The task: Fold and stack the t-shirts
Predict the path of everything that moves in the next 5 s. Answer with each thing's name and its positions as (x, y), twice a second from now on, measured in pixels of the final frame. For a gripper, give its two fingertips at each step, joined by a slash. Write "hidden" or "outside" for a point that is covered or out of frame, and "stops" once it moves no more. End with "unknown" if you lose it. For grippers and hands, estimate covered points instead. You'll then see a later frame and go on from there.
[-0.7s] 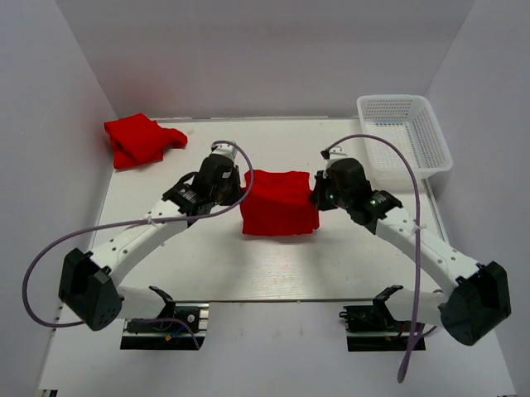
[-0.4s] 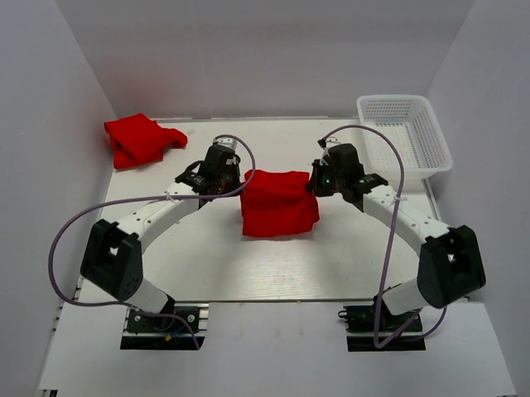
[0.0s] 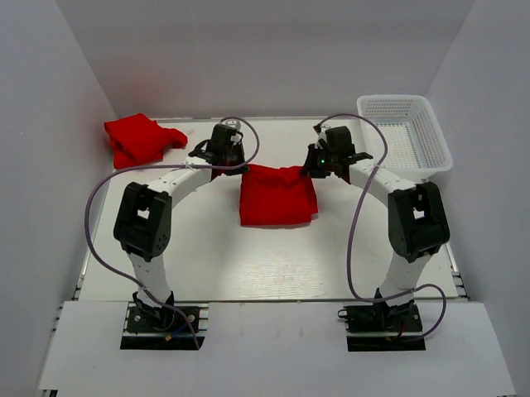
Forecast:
robot's left gripper: (247, 169)/(247, 169) (231, 154)/(246, 152) (260, 177)/(260, 177) (257, 188)/(257, 188) (257, 172)/(258, 172) (265, 169)/(267, 170) (263, 180)/(263, 180) (262, 178)/(262, 178) (247, 169)/(260, 172) (232, 192)/(249, 193) (237, 193)/(254, 191)
robot's right gripper: (300, 173)/(300, 173) (301, 152)/(311, 152) (294, 183)/(294, 183) (301, 196)/(301, 196) (308, 195)/(316, 195) (303, 197)/(313, 197) (305, 200)/(305, 200) (309, 209)/(309, 209) (306, 187)/(319, 187) stops

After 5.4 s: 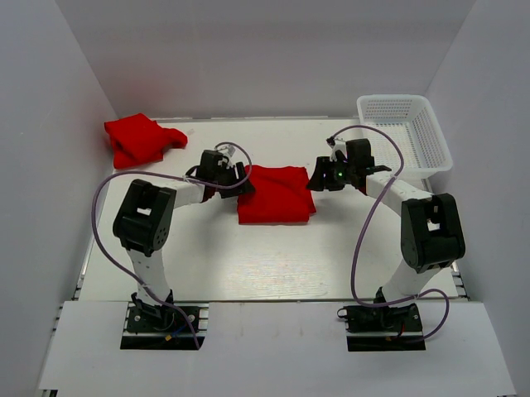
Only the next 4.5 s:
folded red t-shirt: (276, 194) (277, 194) (271, 199) (243, 178) (194, 132) (165, 119) (150, 122) (144, 127) (147, 136) (147, 136)
robot's left gripper: (241, 194)/(254, 191) (253, 193)/(253, 193) (246, 196)/(246, 196) (225, 163)/(225, 163) (191, 113)/(191, 113) (161, 104)/(161, 104) (132, 108)/(132, 108) (112, 118)/(112, 118) (97, 121)/(114, 110) (103, 124)/(132, 118)
robot's right gripper: (307, 187)/(317, 186) (307, 186)/(318, 186) (312, 183)/(323, 182) (313, 187)/(327, 187) (312, 189)/(326, 188) (309, 194)/(322, 193) (306, 194)/(318, 194) (303, 195)/(315, 195) (303, 194)/(317, 194) (314, 161)/(335, 158)

